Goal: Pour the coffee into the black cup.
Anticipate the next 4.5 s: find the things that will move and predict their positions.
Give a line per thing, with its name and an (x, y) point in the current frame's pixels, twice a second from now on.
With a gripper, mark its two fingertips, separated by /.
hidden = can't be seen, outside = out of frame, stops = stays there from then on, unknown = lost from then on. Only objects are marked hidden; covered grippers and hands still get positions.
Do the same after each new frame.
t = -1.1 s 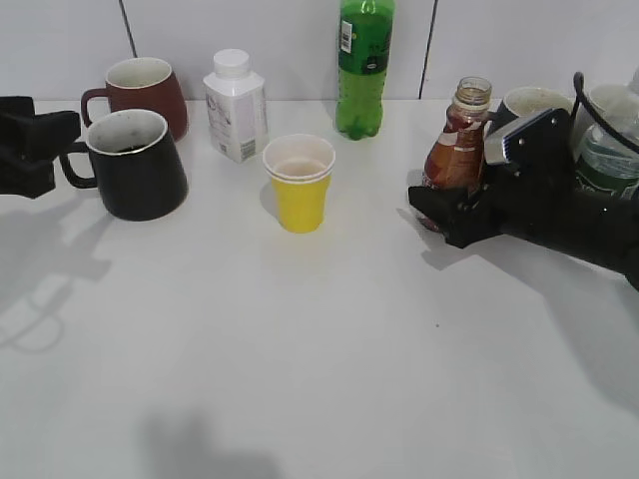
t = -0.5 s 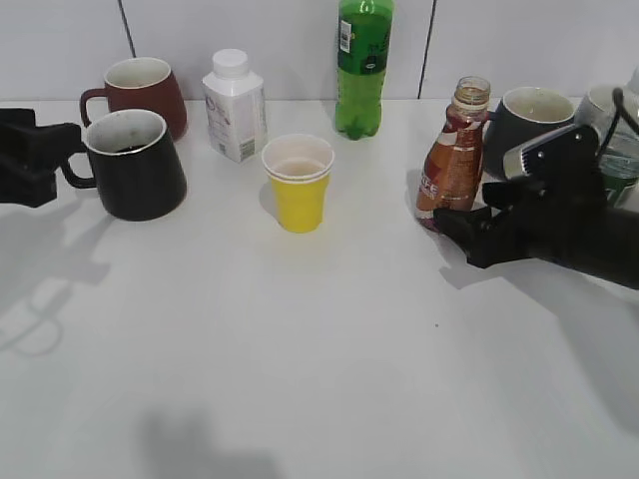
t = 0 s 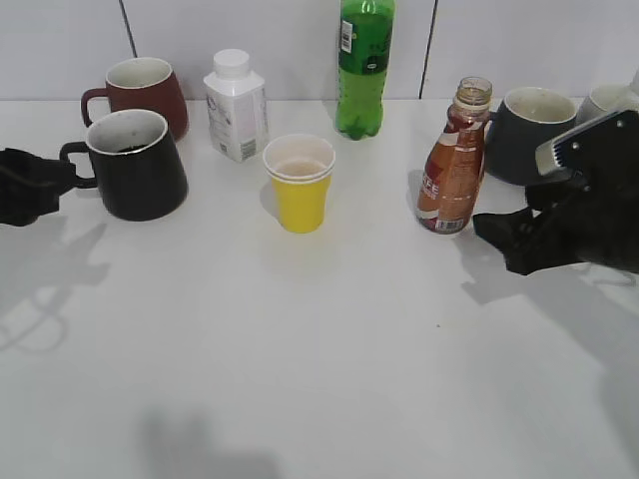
robot's left gripper: (28, 164)/(67, 170) (8, 219)/(53, 217) outside outside outside stops
robot's right gripper: (476, 228)/(523, 204) (538, 205)/(596, 185) (576, 204)/outside outside outside stops

